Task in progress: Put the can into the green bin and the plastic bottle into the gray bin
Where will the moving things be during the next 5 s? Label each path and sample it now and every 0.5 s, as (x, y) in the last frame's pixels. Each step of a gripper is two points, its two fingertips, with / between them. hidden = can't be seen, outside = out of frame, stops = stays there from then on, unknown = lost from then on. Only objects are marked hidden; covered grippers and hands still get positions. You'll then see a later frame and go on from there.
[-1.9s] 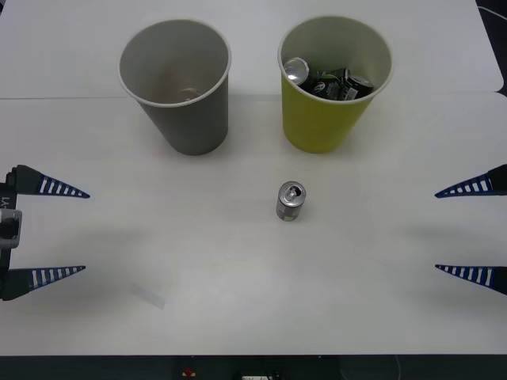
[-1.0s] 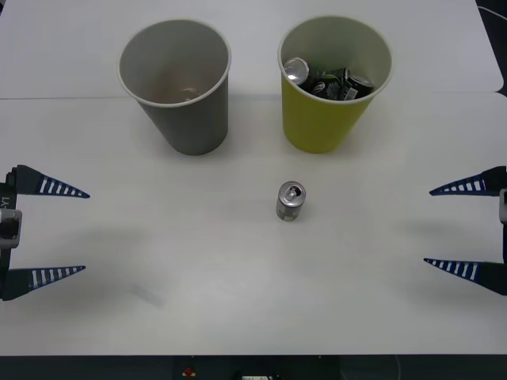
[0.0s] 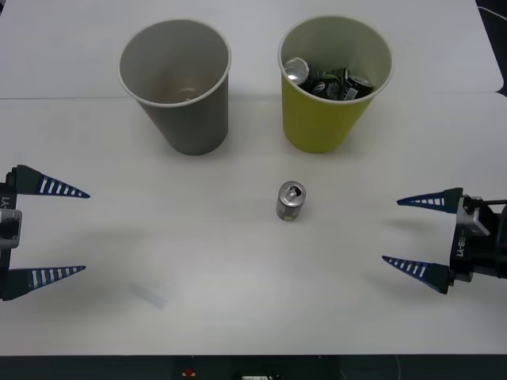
black Pepsi can: (291, 201) (291, 201) (291, 201) (291, 201) (291, 201) (290, 201) (289, 201) (290, 202) (303, 199) (325, 197) (349, 197)
robot's right gripper: (385, 256)/(399, 205) (360, 250)/(375, 202) (332, 242)/(349, 198) (313, 233)/(331, 191) (295, 226)/(315, 185) (278, 222)/(300, 182) (273, 211)/(288, 184) (276, 195)/(278, 193) (287, 191)/(288, 189) (311, 189)/(313, 186) (335, 190)/(336, 187)

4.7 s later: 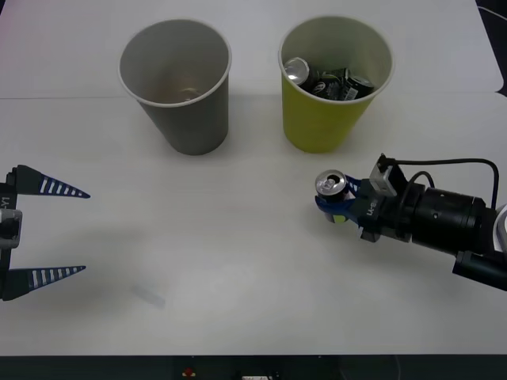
black Pepsi can: (334, 196) (356, 198) (379, 199) (392, 180) (386, 117) (380, 47) (374, 8) (367, 10) (355, 26) (340, 44) (330, 58)
robot's right gripper: (318, 189)/(319, 187) (342, 191)/(344, 188) (363, 197)/(365, 194) (372, 177)/(374, 174) (364, 108)/(366, 104) (362, 13)/(365, 10) outside outside (345, 7)/(348, 5) (326, 20)/outside (320, 18)/outside

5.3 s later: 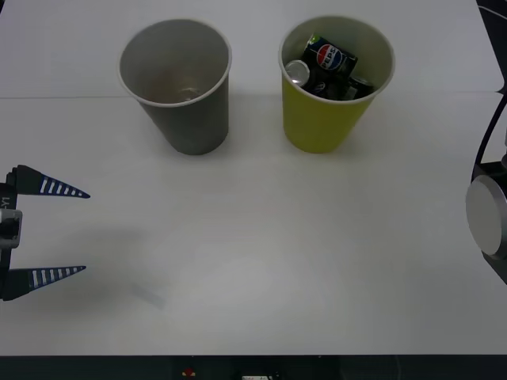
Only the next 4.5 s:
robot's right gripper: outside outside (353, 38)/outside (361, 127)/(411, 74) (369, 189)/(407, 132) (379, 235)/(402, 177) (390, 248)/(404, 191) (399, 256)/(409, 195) (416, 263)/(422, 200) (420, 269)/(424, 203)

